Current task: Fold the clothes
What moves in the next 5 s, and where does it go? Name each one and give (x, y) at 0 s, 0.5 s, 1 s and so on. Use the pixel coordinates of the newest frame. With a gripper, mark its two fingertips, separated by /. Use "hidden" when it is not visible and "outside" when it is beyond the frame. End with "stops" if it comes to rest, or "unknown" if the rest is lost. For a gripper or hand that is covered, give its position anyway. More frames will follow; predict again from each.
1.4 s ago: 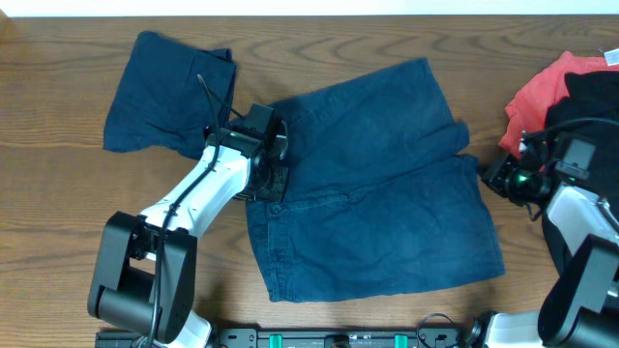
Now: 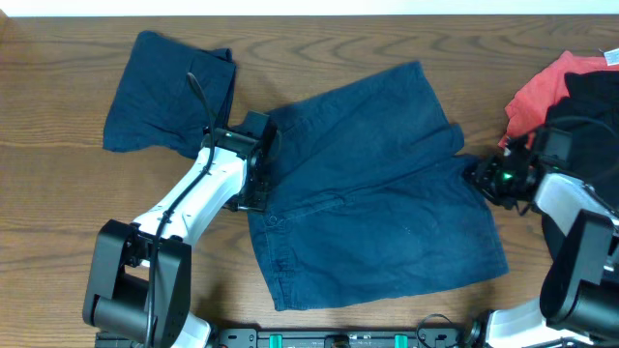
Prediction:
dark blue shorts: (371, 196) (371, 196) (371, 196) (370, 195) (386, 189) (386, 189) (387, 189) (383, 177) (369, 165) (361, 161) (360, 161)
robot's left gripper: (228, 198)/(258, 204) (270, 186)/(271, 186) (272, 193)/(272, 193) (269, 189)/(270, 189) (269, 181)/(275, 182) (251, 194)/(286, 196) (295, 155)/(296, 155) (306, 141)/(307, 141) (283, 118)/(296, 120) (250, 135)/(282, 140) (233, 217)/(266, 216)
robot's right gripper: (466, 174)/(476, 182) (463, 139)/(463, 139) (406, 121)/(406, 121) (437, 102)/(437, 102) (457, 103)/(457, 103) (467, 96)/(483, 104) (481, 101)/(487, 104) (457, 112)/(462, 114) (443, 115)/(458, 121) (473, 186)/(494, 197) (450, 255)/(471, 267)

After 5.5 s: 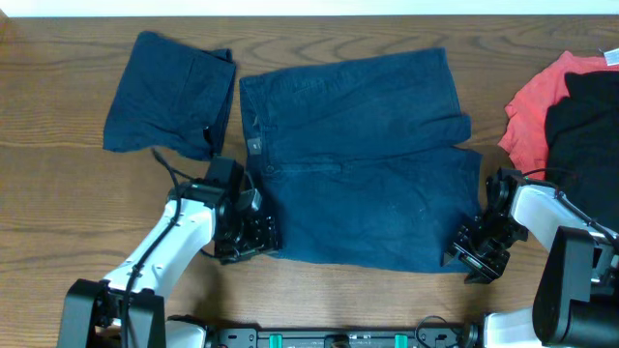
dark blue shorts: (360, 161) (359, 162) (358, 162) (358, 162) (358, 162) (358, 162) (358, 162) (358, 161) (357, 162) (352, 186) (343, 208)
robot's left gripper: (254, 254)/(282, 247) (256, 248)/(274, 241) (261, 246)/(262, 246) (261, 246)/(262, 246) (261, 246)/(262, 246) (261, 246)/(262, 246) (262, 246)/(262, 246) (262, 246)/(262, 246) (263, 249)/(264, 249) (253, 256)/(254, 256) (240, 227)/(241, 226)
robot's right gripper: (444, 264)/(464, 280) (444, 265)/(464, 280) (446, 266)/(465, 280) (454, 260)/(474, 277) (450, 258)/(468, 274) (451, 258)/(464, 270) (449, 267)/(457, 275) (452, 258)/(452, 258) (478, 226)/(478, 226) (521, 207)/(521, 207) (519, 150)/(519, 150)

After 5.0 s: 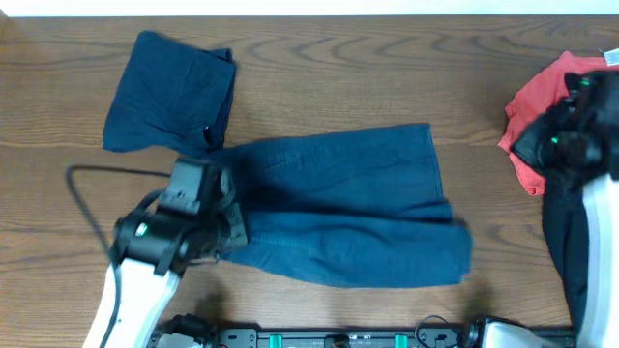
dark blue shorts: (343, 208) (343, 209) (343, 209) (343, 209) (343, 209) (343, 205) (343, 199) (346, 185) (348, 172) (336, 166) (324, 164)
robot's left gripper: (240, 227)/(241, 226) (240, 225)/(241, 225) (240, 224)/(242, 223) (241, 223)/(242, 223) (241, 223)/(242, 222) (241, 223)/(242, 222) (239, 225)/(240, 225) (225, 213)/(226, 213) (229, 191)/(230, 191) (219, 166)/(220, 166) (198, 157)/(208, 155)
robot's right gripper: (519, 150)/(519, 150) (470, 213)/(483, 219) (443, 239)/(455, 245) (443, 231)/(448, 233) (459, 232)/(481, 244) (445, 239)/(445, 239) (464, 207)/(464, 207) (488, 162)/(488, 162) (475, 123)/(475, 123) (431, 101)/(431, 101) (427, 101)/(431, 102)

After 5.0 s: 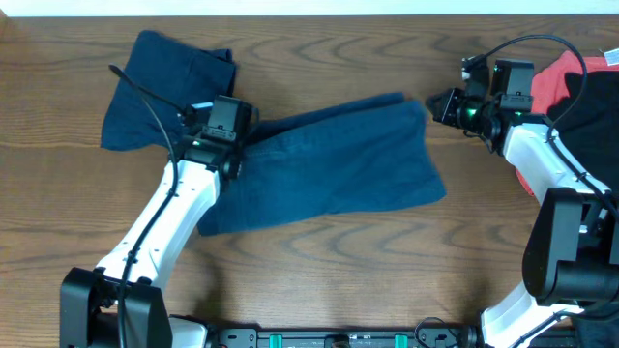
dark blue shorts: (324, 164) (322, 167) (321, 168) (354, 178) (366, 180) stops
robot's left gripper: (198, 157)/(208, 155) (189, 174)/(227, 167) (232, 190)/(257, 189) (239, 198)/(260, 198) (275, 176)/(278, 176) (263, 187)/(264, 188) (236, 188)/(247, 188) (253, 215)/(267, 215) (245, 201)/(246, 201) (234, 198)/(249, 198) (307, 174)/(308, 175)
robot's right gripper: (427, 101)/(431, 102) (423, 142)/(440, 151) (419, 173)/(422, 173) (472, 195)/(481, 198) (443, 151)/(443, 151) (422, 216)/(422, 216) (423, 215)/(423, 215) (424, 215)/(424, 215) (424, 215)/(424, 215) (423, 201)/(427, 202) (397, 161)/(397, 161)

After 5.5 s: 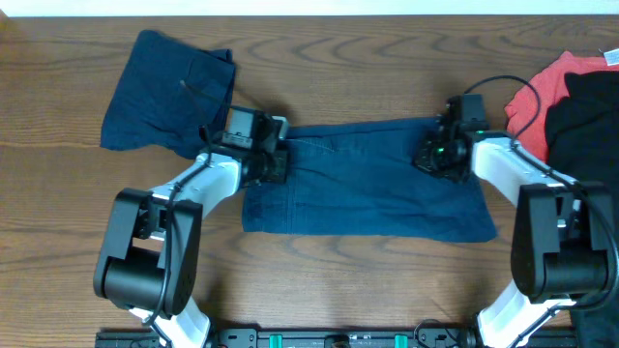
dark blue shorts: (367, 181) (367, 181) (367, 181) (367, 181) (360, 191) (355, 185) (351, 174) (359, 173) (367, 171) (375, 170) (376, 169)
robot's left gripper: (285, 164)/(286, 164) (244, 163)/(271, 164) (238, 187)/(266, 184) (263, 184)/(279, 184) (270, 203)/(271, 203) (237, 154)/(238, 155) (312, 159)/(313, 159) (305, 155)/(306, 155) (332, 146)/(333, 146) (380, 160)/(381, 160) (371, 159)/(394, 166)
robot's right gripper: (421, 163)/(421, 163) (440, 178)/(444, 180) (396, 189)/(397, 189) (391, 201)/(391, 201) (394, 207)/(394, 207) (431, 168)/(431, 168) (437, 169)/(437, 169) (414, 203)/(414, 203) (408, 209)/(408, 209) stops

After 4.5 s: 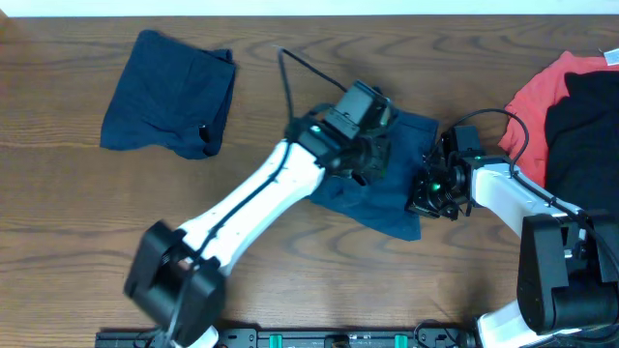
dark blue shorts: (375, 170) (376, 169) (378, 175) (378, 177) (380, 178) (382, 178) stops
robot's left gripper: (380, 160)/(381, 160) (371, 159)/(394, 166) (325, 149)/(358, 154) (332, 158)/(375, 168) (310, 154)/(352, 163) (312, 192)/(327, 198) (312, 199)/(322, 203) (317, 200)/(318, 200) (317, 200)/(318, 200) (317, 200)/(318, 200) (303, 211)/(312, 214)
robot's right gripper: (407, 209)/(407, 209) (407, 210)/(407, 210) (437, 205)/(442, 207) (445, 195)/(451, 197) (417, 200)/(429, 202) (414, 235)/(414, 235) (415, 236)/(429, 239) (390, 239)/(398, 239) (378, 243)/(381, 241) (382, 224)/(386, 223) (399, 256)/(401, 256)

